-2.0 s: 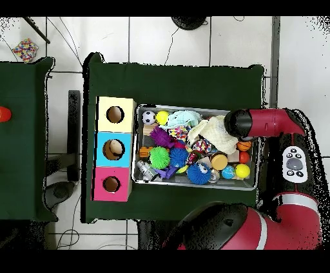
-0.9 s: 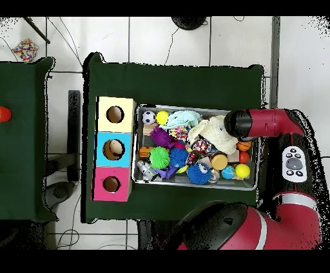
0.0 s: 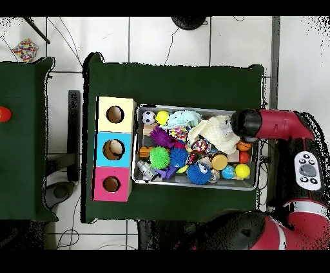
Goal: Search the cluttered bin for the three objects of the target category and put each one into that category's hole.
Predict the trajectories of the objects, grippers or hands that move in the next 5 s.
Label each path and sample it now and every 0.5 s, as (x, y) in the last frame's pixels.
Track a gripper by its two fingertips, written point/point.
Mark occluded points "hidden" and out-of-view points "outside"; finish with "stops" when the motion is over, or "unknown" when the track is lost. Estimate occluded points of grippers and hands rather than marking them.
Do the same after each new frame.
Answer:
small brown plush animal: hidden (259, 135) (262, 135) (255, 133) (240, 141) (214, 145) (195, 147) hidden hidden hidden hidden
gripper: (249, 127)/(250, 127) (260, 133)/(261, 133) (272, 133)/(273, 133) (268, 130)/(269, 130) (257, 136)/(258, 136) (229, 142)/(230, 142) (196, 144)/(197, 144) (177, 151)/(178, 151) (163, 163)/(164, 163) (140, 175)/(141, 175) (121, 183)/(122, 183)

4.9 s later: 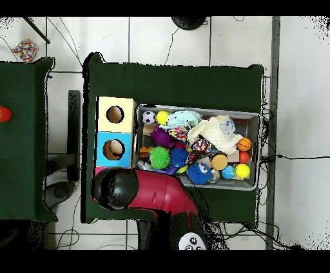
small brown plush animal: hidden hidden hidden (118, 182) (118, 180) (112, 185) (109, 187) (109, 186) (109, 186) (109, 186) (111, 183)
gripper: (121, 182)/(122, 182) (116, 189)/(117, 189) (118, 189)/(119, 189) (126, 184)/(127, 184) (126, 181)/(127, 182) (118, 191)/(119, 191) (114, 191)/(114, 192) (113, 191)/(114, 191) (112, 191)/(113, 191) (112, 191)/(113, 192) (106, 191)/(116, 194)

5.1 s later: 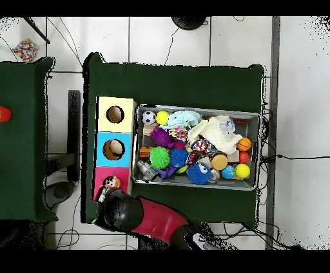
gripper: (105, 191)/(116, 194) (106, 193)/(116, 196) (110, 206)/(121, 209) (119, 205)/(129, 207) (129, 190)/(139, 194) (129, 180)/(139, 184) (124, 181)/(134, 185) (121, 186)/(131, 190) (117, 187)/(127, 190) (116, 189)/(126, 192) (118, 191)/(128, 195)

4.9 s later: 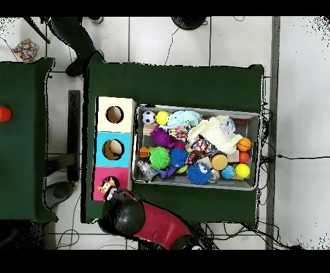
gripper: (116, 189)/(126, 193) (123, 196)/(133, 199) (136, 197)/(147, 200) (143, 188)/(153, 192) (136, 181)/(146, 185) (120, 175)/(130, 181) (116, 184)/(126, 188) (116, 190)/(126, 194) (118, 189)/(127, 193) (120, 184)/(130, 187) (120, 184)/(129, 187)

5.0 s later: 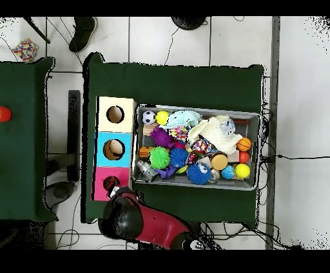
gripper: (120, 184)/(129, 187) (119, 189)/(129, 192) (120, 215)/(131, 217) (140, 205)/(151, 207) (164, 192)/(174, 195) (175, 182)/(185, 185) (178, 177)/(187, 179) (180, 174)/(189, 176) (179, 169)/(189, 171) (180, 164)/(189, 165) (178, 163)/(188, 163)

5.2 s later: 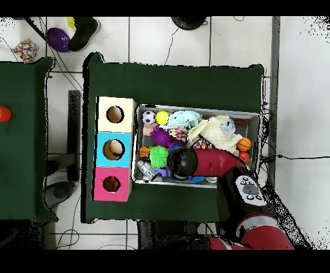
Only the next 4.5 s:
light blue cloth: (182, 120) (182, 120) (182, 120) (182, 120) (182, 120) (182, 120) (182, 119) (182, 117) (183, 114) (185, 113)
clear baby bottle: (227, 126) (227, 126) (227, 126) (227, 126) (228, 126) (228, 127) (237, 131) stops
multicoloured beanbag: (179, 133) (179, 133) (179, 133) (179, 133) (178, 133) (178, 133) (176, 132) (175, 130) (174, 126) (176, 124)
gripper: (177, 161)/(187, 162) (173, 154)/(182, 154) (175, 147)/(185, 147) (177, 142)/(187, 143) (180, 135)/(189, 136) (178, 133)/(188, 134) (177, 132)/(187, 133) (175, 131)/(185, 131) (176, 128)/(186, 128) (173, 121)/(183, 120)

